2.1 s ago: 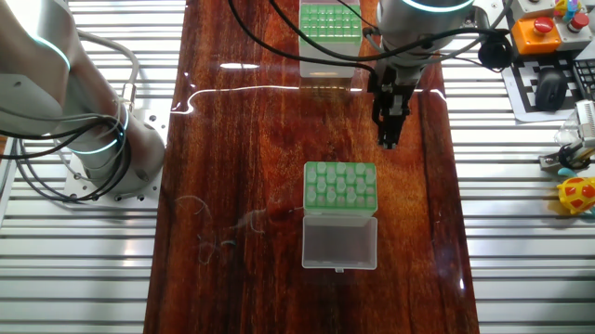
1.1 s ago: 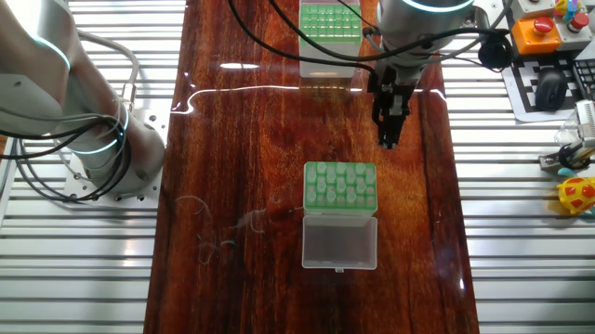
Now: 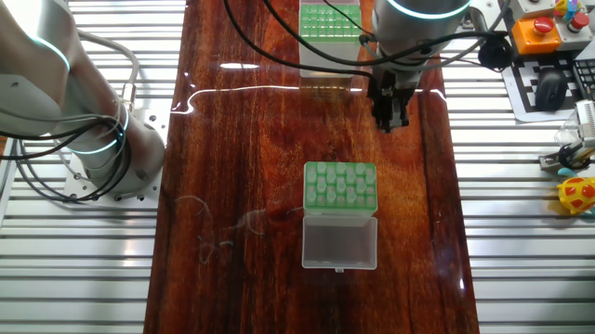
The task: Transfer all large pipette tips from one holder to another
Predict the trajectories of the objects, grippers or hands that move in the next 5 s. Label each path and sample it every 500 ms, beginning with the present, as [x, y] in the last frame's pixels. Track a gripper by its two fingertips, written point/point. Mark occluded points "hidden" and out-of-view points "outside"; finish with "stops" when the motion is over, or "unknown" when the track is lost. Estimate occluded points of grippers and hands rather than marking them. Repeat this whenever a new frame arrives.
gripper: [378, 114]/[381, 130] [379, 122]/[379, 122] [378, 122]/[378, 122] [377, 123]/[377, 123] [380, 146]/[380, 146] [385, 162]/[385, 162] stops

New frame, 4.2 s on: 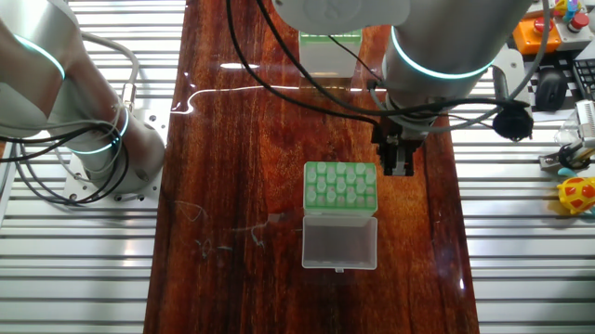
gripper: [386, 162]/[386, 162] [385, 162]/[385, 162] [385, 162]/[385, 162] [389, 173]/[389, 174] [388, 180]/[388, 199] [389, 179]/[389, 201] [386, 177]/[386, 188] [382, 170]/[382, 181] [381, 171]/[382, 181] [376, 174]/[376, 185] [374, 174]/[375, 184]

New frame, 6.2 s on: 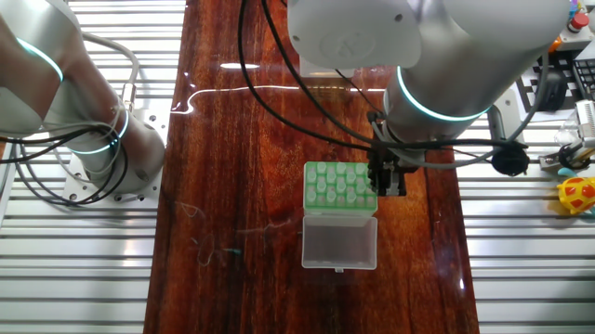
large clear pipette tip: [368, 178] [368, 178] [368, 178] [368, 179] [368, 181] [371, 177] [374, 173] [377, 170] [380, 163] [379, 159] [379, 156]
gripper: [374, 174]/[375, 185] [374, 175]/[375, 185] [375, 177]/[375, 183] [376, 177]/[376, 181] [376, 174]/[376, 178] [382, 168]/[382, 173] [384, 161]/[385, 166] [388, 157]/[389, 162] [390, 150]/[391, 155] [390, 143]/[391, 148] [388, 141]/[389, 146]

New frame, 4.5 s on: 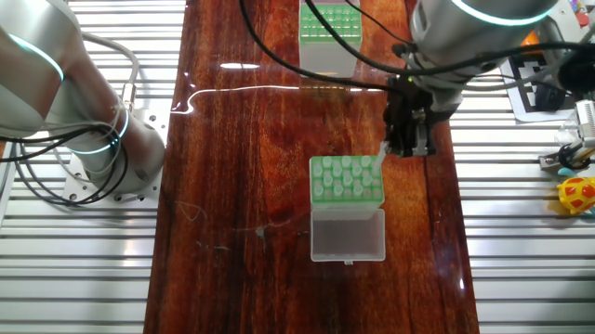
large clear pipette tip: [379, 159] [379, 156] [379, 153] [380, 150] [381, 148] [382, 147] [384, 144] [387, 131] [390, 123] [382, 111] [360, 82]
gripper: [390, 143]/[391, 148] [388, 141]/[389, 146] [390, 136]/[391, 141] [390, 133]/[391, 137] [392, 128]/[394, 133] [393, 128]/[395, 133] [393, 128]/[395, 133] [400, 103]/[401, 108] [400, 101]/[401, 106] [397, 96]/[399, 100] [361, 52]/[362, 56]

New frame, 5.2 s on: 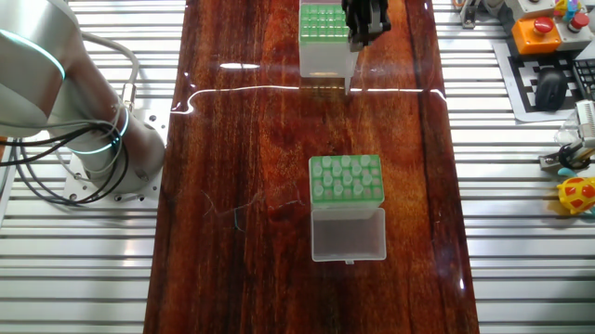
large clear pipette tip: [351, 70] [351, 70] [336, 34] [330, 25] [328, 28] [326, 35] [325, 41] [320, 23] [316, 8] [315, 3] [314, 1]
gripper: [354, 43]/[355, 47] [354, 41]/[356, 45] [336, 0]/[337, 4] outside [331, 14]/[332, 18] [331, 14]/[332, 18] [329, 15]/[330, 19] outside outside outside outside

